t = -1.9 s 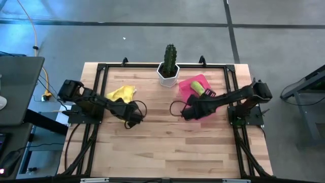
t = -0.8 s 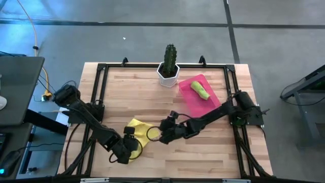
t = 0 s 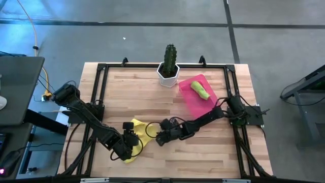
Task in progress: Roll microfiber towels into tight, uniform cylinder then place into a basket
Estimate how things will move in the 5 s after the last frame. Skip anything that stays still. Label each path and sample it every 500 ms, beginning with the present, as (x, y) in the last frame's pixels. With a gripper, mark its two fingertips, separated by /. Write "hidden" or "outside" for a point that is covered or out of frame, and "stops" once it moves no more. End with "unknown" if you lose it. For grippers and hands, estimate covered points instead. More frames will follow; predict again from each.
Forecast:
yellow microfiber towel: (139, 137) (139, 137) (139, 137) (149, 135) (154, 134) (154, 134) (154, 133) (155, 133) (156, 134) (157, 135) (161, 135)
robot's left gripper: (137, 137)/(136, 143) (137, 137)/(136, 143) (139, 132)/(139, 138) (145, 123)/(147, 128) (160, 127)/(162, 131) (151, 133)/(152, 139) (148, 140)/(149, 145) (148, 139)/(148, 144) (148, 137)/(149, 143) (157, 127)/(159, 132) (160, 122)/(162, 128)
robot's right gripper: (157, 134)/(161, 130) (159, 138)/(162, 134) (157, 138)/(159, 134) (163, 138)/(164, 135) (179, 122)/(181, 118) (172, 126)/(178, 122) (170, 125)/(176, 122) (173, 126)/(176, 124) (176, 124)/(176, 124) (165, 125)/(165, 125) (161, 129)/(161, 129)

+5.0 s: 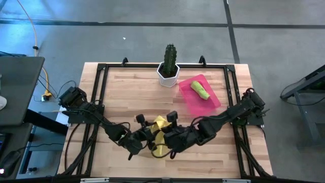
yellow microfiber towel: (161, 135) (161, 136) (163, 137) (165, 137) (165, 137) (165, 136) (164, 135) (166, 138) (157, 140) (152, 133) (153, 120)
robot's left gripper: (160, 122)/(162, 128) (155, 127)/(157, 133) (150, 133)/(152, 138) (152, 129)/(155, 134) (157, 127)/(160, 132) (158, 131)/(160, 136) (157, 133)/(160, 137) (158, 134)/(158, 135) (146, 129)/(146, 130) (136, 121)/(136, 121) (138, 116)/(138, 116)
robot's right gripper: (161, 129)/(161, 129) (163, 125)/(163, 125) (167, 123)/(167, 123) (167, 123)/(167, 123) (167, 122)/(167, 122) (167, 122)/(167, 122) (167, 122)/(167, 122) (168, 127)/(168, 127) (162, 141)/(162, 141) (169, 120)/(169, 120) (173, 117)/(173, 117)

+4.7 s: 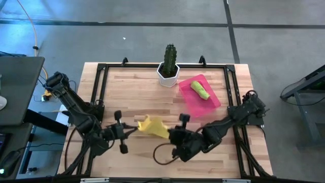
yellow microfiber towel: (153, 128) (153, 114) (152, 100) (153, 95) (156, 109) (151, 93) (152, 119) (152, 130) (152, 129) (153, 126) (154, 123)
robot's left gripper: (140, 127)/(140, 127) (140, 127)/(140, 127) (134, 97)/(134, 97) (136, 96)/(136, 96) (130, 90)/(130, 90) (131, 95)/(131, 95) (129, 139)/(129, 139) (131, 147)/(131, 147) (130, 146)/(130, 146) (137, 123)/(137, 123) (137, 123)/(137, 123)
robot's right gripper: (168, 130)/(168, 130) (173, 131)/(173, 131) (174, 102)/(174, 102) (176, 100)/(176, 100) (177, 89)/(177, 89) (174, 91)/(174, 91) (169, 135)/(169, 135) (170, 138)/(170, 138) (167, 140)/(167, 140) (172, 123)/(172, 123) (171, 121)/(171, 121)

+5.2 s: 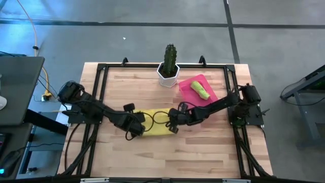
yellow microfiber towel: (154, 121) (155, 119) (155, 117) (155, 117) (155, 117) (155, 117) (155, 117) (154, 117) (154, 117) (156, 117) (159, 116)
robot's left gripper: (138, 118)/(138, 118) (139, 111)/(139, 111) (138, 108)/(138, 108) (138, 109)/(138, 109) (138, 109)/(138, 109) (134, 100)/(135, 104) (134, 104)/(136, 108) (151, 116)/(153, 121) (149, 120)/(151, 124) (148, 118)/(149, 122) (153, 110)/(152, 114)
robot's right gripper: (171, 117)/(171, 117) (172, 110)/(172, 110) (172, 109)/(173, 107) (169, 109)/(171, 104) (173, 113)/(175, 109) (173, 113)/(175, 109) (173, 113)/(175, 109) (173, 111)/(174, 107) (173, 113)/(174, 109) (173, 120)/(174, 115) (172, 129)/(173, 125)

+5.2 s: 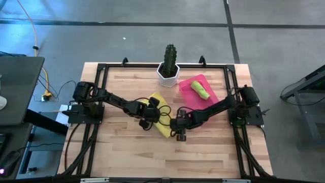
yellow microfiber towel: (160, 115) (160, 115) (160, 115) (158, 116) (157, 119) (156, 121) (154, 124) (154, 124) (154, 127) stops
robot's left gripper: (156, 110)/(154, 114) (150, 109)/(149, 113) (152, 117)/(152, 122) (160, 127)/(160, 132) (150, 137)/(150, 142) (145, 133)/(145, 138) (148, 137)/(147, 142) (148, 140)/(148, 144) (148, 148)/(147, 152) (145, 150)/(144, 154) (145, 146)/(142, 149)
robot's right gripper: (175, 129)/(175, 125) (183, 121)/(182, 116) (182, 119)/(182, 114) (175, 126)/(175, 121) (172, 123)/(171, 119) (160, 111)/(161, 106) (164, 125)/(163, 120) (163, 139)/(162, 134) (167, 151)/(165, 147) (168, 151)/(166, 146) (167, 148)/(164, 144)

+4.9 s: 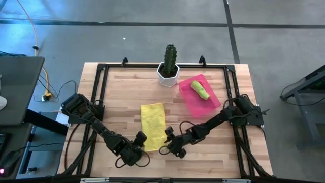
robot's left gripper: (145, 146)/(142, 149) (147, 146)/(145, 150) (145, 149)/(145, 150) (144, 151)/(144, 151) (142, 144)/(142, 144) (142, 140)/(142, 140) stops
robot's right gripper: (167, 148)/(164, 144) (166, 147)/(164, 143) (166, 146)/(166, 146) (163, 149)/(163, 149) (162, 146)/(162, 146) (162, 144)/(162, 144) (162, 147)/(162, 143) (161, 153)/(159, 149) (157, 150)/(156, 145) (161, 141)/(161, 137) (161, 147)/(160, 143)

